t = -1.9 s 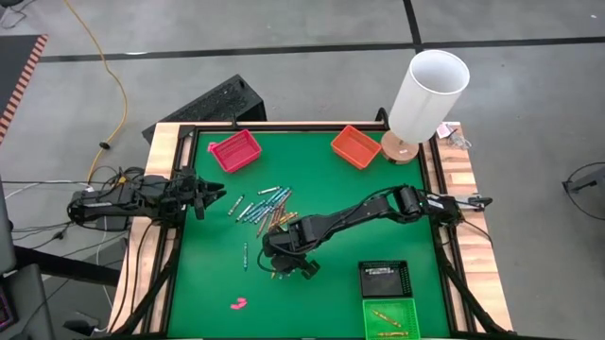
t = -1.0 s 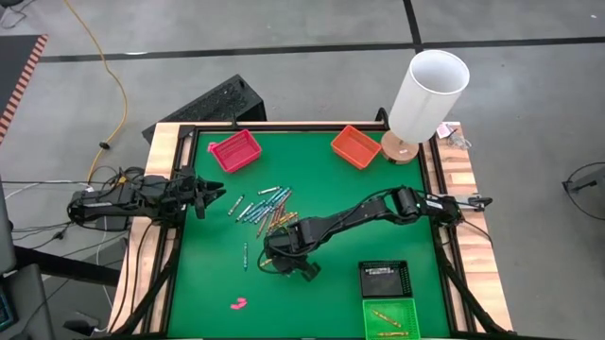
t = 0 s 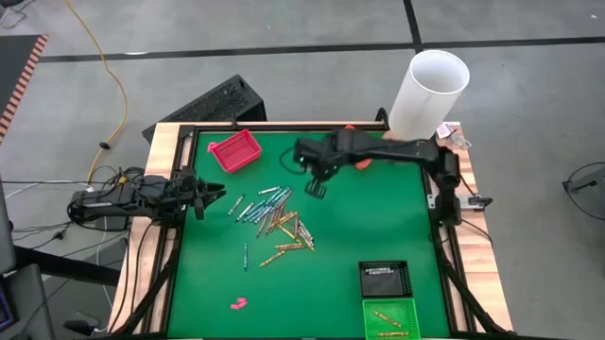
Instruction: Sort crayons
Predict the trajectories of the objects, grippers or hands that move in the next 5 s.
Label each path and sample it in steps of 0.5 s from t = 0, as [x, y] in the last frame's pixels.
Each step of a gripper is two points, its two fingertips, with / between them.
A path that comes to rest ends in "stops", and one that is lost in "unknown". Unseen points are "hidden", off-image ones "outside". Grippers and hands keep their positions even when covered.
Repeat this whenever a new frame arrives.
red crayon: [301, 232] [301, 232] [301, 232] [301, 232] [301, 232] [301, 232] hidden hidden [302, 232] [310, 223] [322, 212]
white crayon: [306, 230] [306, 230] [306, 230] [306, 230] [306, 230] [306, 230] hidden hidden [307, 230] [319, 230] [334, 229]
robot's right gripper: [318, 173]/[318, 173] [347, 154]/[347, 154] [353, 151]/[353, 150] [349, 153]/[354, 149] [294, 163]/[297, 157] [296, 206]/[299, 200] [285, 225]/[290, 221] [285, 222]/[290, 218] [288, 214]/[293, 210] [292, 214]/[295, 212] [291, 210]/[291, 210]

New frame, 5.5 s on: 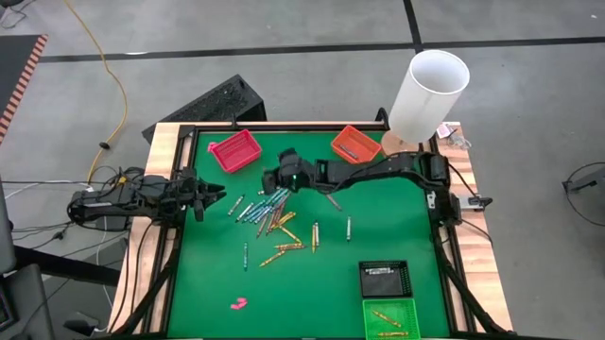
red crayon: [333, 201] [345, 193] [354, 185] [362, 178] hidden hidden [366, 176] [366, 176] [366, 176] hidden hidden
white crayon: [349, 229] [358, 230] [364, 230] stops
robot's right gripper: [267, 171]/[267, 171] [240, 146]/[240, 146] [240, 143]/[240, 143] [235, 142]/[235, 142] [241, 148]/[242, 147] [241, 151]/[243, 146] [299, 156]/[303, 152] [354, 184]/[360, 180] [363, 191]/[369, 188] [363, 180]/[373, 174] [362, 184]/[370, 178]

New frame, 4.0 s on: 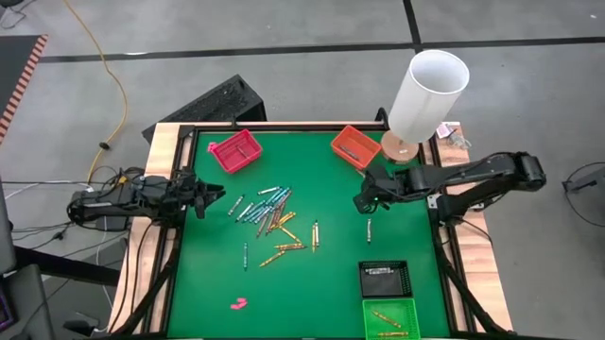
red crayon: [366, 176] hidden hidden hidden hidden hidden hidden hidden hidden [279, 145] hidden
robot's left gripper: [223, 188]/[225, 192] [222, 184]/[224, 188] [222, 184]/[224, 188] [222, 184]/[224, 188] [222, 184]/[224, 188] [222, 184]/[224, 188] [221, 184]/[224, 188] [221, 183]/[223, 187] [221, 183]/[223, 187] [222, 177]/[224, 180] [222, 176]/[224, 179]
robot's right gripper: [363, 191]/[369, 188] [363, 180]/[373, 174] [362, 184]/[370, 178] [364, 192]/[367, 189] [361, 194]/[361, 194] [364, 191]/[368, 187] [366, 189]/[372, 181] [366, 193]/[366, 192] [339, 190]/[339, 190] [291, 159]/[291, 159] [254, 145]/[254, 145]

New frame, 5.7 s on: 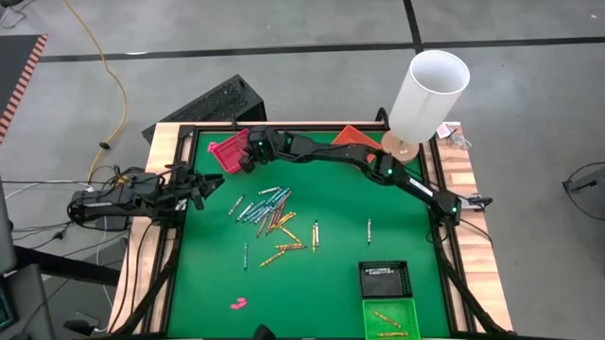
white crayon: [268, 190] [268, 190] [268, 190] [268, 190] [268, 190] [268, 190] [268, 190] [268, 190] [268, 187] [270, 169] [294, 160]
robot's right gripper: [246, 149]/[246, 149] [247, 145]/[251, 142] [252, 148]/[256, 142] [259, 176]/[260, 169] [260, 190]/[260, 183] [264, 193]/[264, 186] [270, 194]/[270, 187] [274, 193]/[274, 188] [276, 191]/[276, 191] [268, 172]/[268, 172] [292, 151]/[292, 151]

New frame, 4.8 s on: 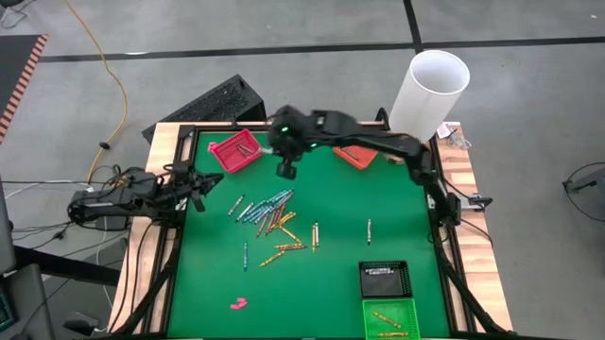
white crayon: [271, 152] [329, 172] [349, 214] [370, 257] [377, 274] [378, 274] [379, 274] hidden hidden [380, 275] [380, 275]
robot's left gripper: [223, 176]/[223, 176] [232, 203]/[232, 203] [229, 214]/[229, 214] [230, 217]/[230, 217] [232, 210]/[232, 210] stops
robot's right gripper: [274, 154]/[274, 154] [335, 175]/[335, 175] [371, 241]/[371, 241] [394, 276]/[394, 276] [391, 281]/[391, 281] [388, 277]/[388, 277] [382, 273]/[382, 269] [375, 281]/[376, 277] [365, 235]/[369, 234] [366, 226]/[377, 222] [365, 230]/[375, 227]

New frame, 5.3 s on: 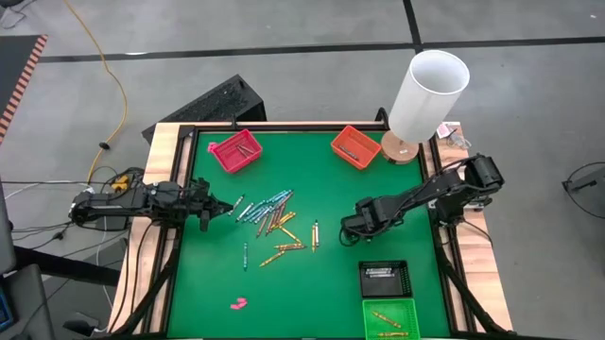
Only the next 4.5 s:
white crayon: [369, 230] [367, 230] [361, 230] hidden hidden hidden hidden [382, 277] stops
robot's right gripper: [366, 231]/[375, 228] [364, 231]/[368, 229] [360, 229]/[361, 229] [372, 240]/[372, 240] [393, 273]/[393, 273] [391, 283]/[391, 280] [385, 281]/[386, 275] [366, 271]/[367, 265] [320, 206]/[322, 200] [292, 197]/[293, 192]

